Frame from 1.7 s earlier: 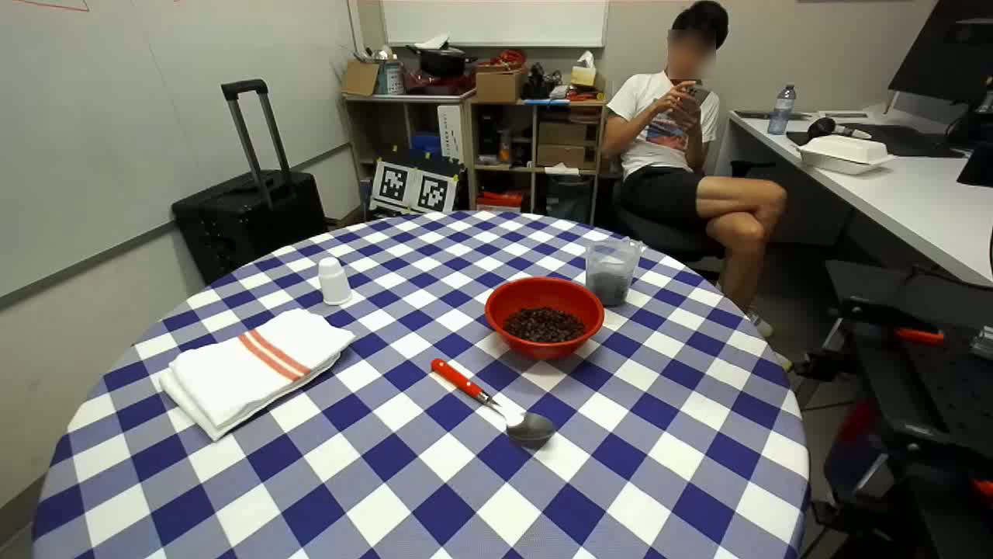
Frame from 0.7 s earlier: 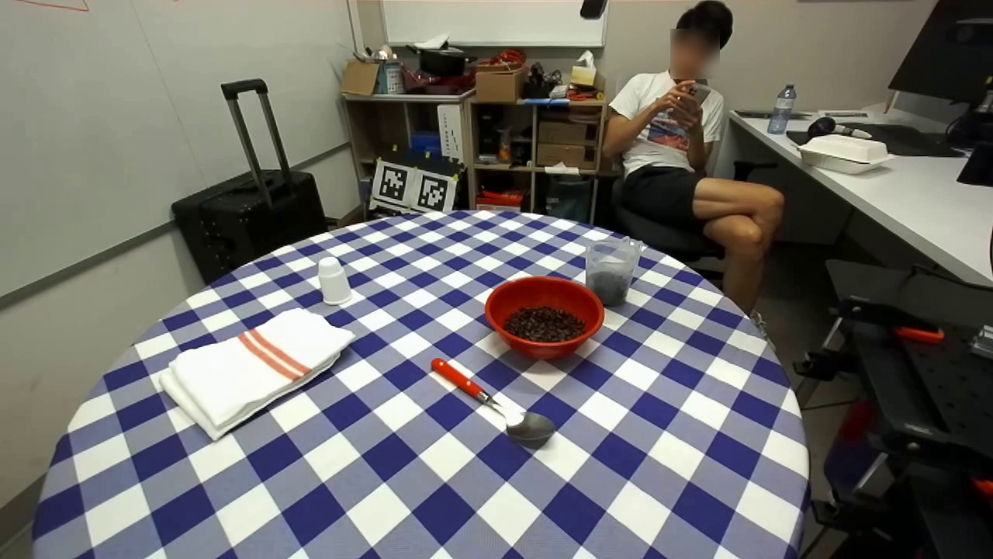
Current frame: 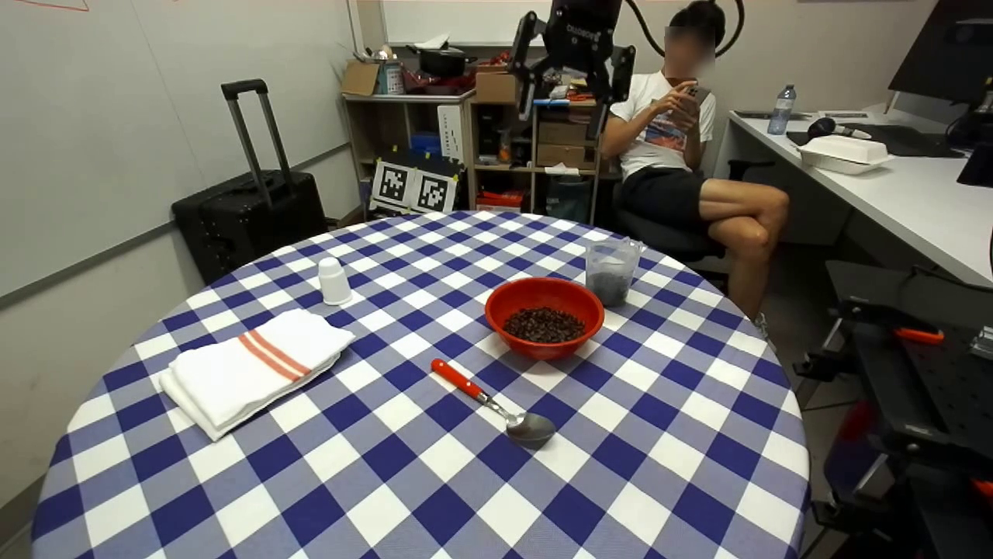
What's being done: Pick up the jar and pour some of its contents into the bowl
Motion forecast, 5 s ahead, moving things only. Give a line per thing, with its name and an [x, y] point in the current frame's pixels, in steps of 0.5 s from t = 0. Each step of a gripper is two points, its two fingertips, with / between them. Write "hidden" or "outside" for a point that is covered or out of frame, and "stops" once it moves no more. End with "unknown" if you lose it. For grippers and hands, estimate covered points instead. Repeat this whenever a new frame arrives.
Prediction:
gripper: [590, 138]/[527, 124] [655, 200]/[586, 193] [714, 234]/[642, 225] [693, 220]/[638, 200] [669, 218]/[627, 193] [664, 230]/[621, 206] [652, 234]/[608, 212] [646, 245]/[602, 225] [650, 255]/[606, 236] [639, 256]/[618, 247] [633, 254]/[620, 249]

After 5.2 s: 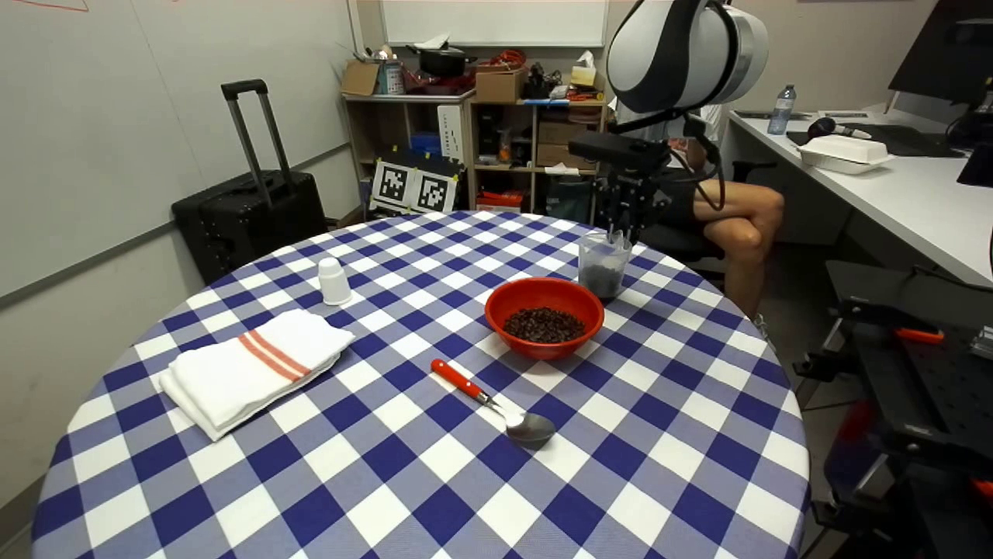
clear plastic measuring cup with beans: [604, 266] [576, 232] [534, 213] [539, 228] [567, 225] [590, 206] [580, 189] [575, 175] [573, 167] [582, 177] [603, 177]
gripper: [627, 248]/[614, 243] [597, 212]/[582, 209] [555, 182]/[539, 180] [553, 206]/[537, 205] [583, 190]/[567, 192] [602, 168]/[586, 172] [586, 156]/[571, 159] [576, 141]/[561, 144] [567, 126]/[552, 130] [576, 131]/[560, 135] [591, 139]/[574, 144]

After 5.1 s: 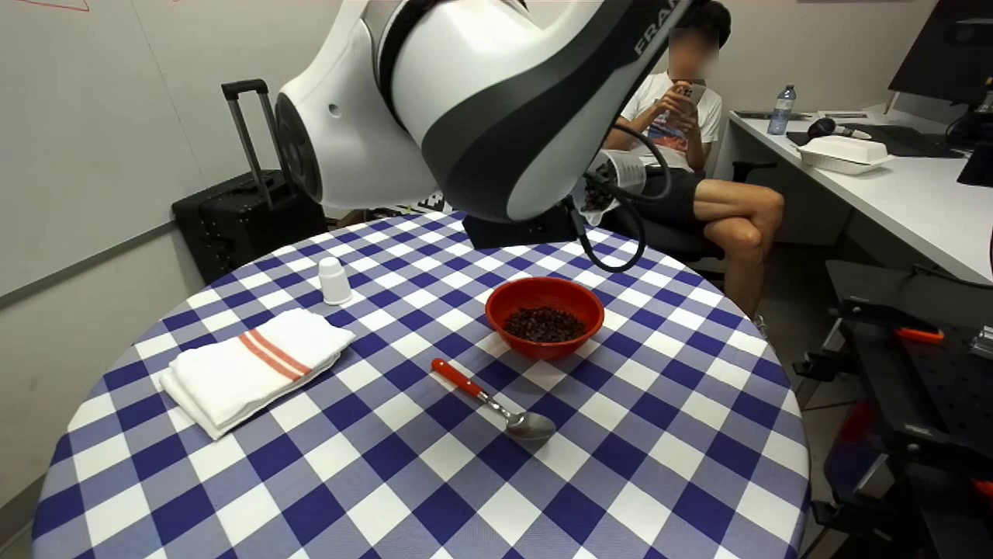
clear plastic measuring cup with beans: [610, 177] [624, 151] [607, 132] [596, 140] [577, 165] [570, 167] [562, 169] [555, 171] [556, 174] [562, 178] [564, 182]
gripper: [597, 135]/[579, 140] [608, 109]/[591, 114] [588, 93]/[571, 100] [567, 102]/[551, 110] [551, 122]/[537, 131] [538, 123]/[524, 132] [532, 127]/[520, 136] [529, 130]/[517, 140] [531, 133]/[519, 142] [547, 137]/[535, 146] [557, 135]/[544, 143]

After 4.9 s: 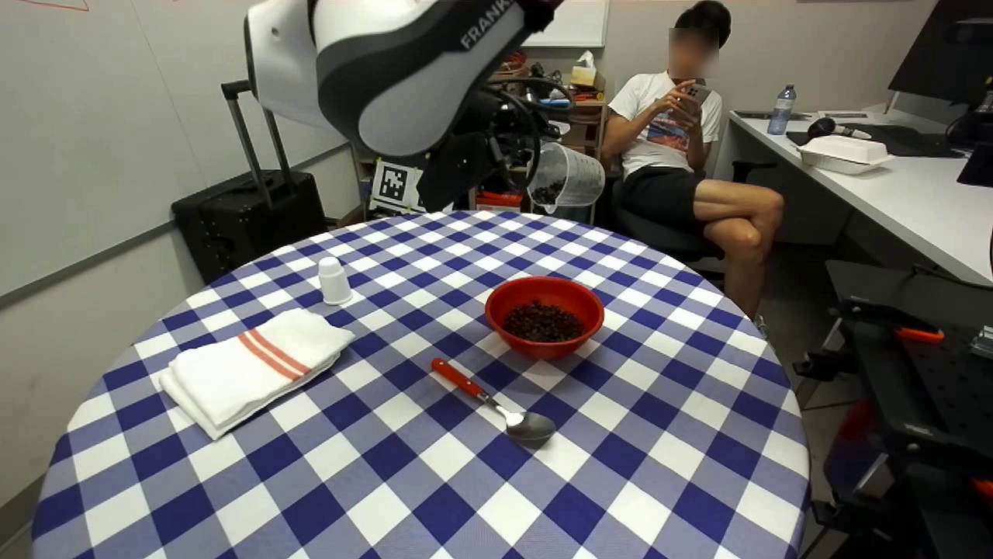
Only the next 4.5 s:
clear plastic measuring cup with beans: [565, 177] [561, 195] [562, 212] [572, 233] [589, 255] [612, 266] [635, 278] [643, 282] stops
gripper: [556, 134]/[544, 143] [562, 156]/[549, 161] [579, 180]/[565, 180] [597, 216]/[585, 211] [621, 248]/[611, 240] [648, 261]/[636, 253] [667, 266]/[654, 259] [681, 270]/[657, 258] [693, 259]/[648, 237] [712, 205]/[655, 186]

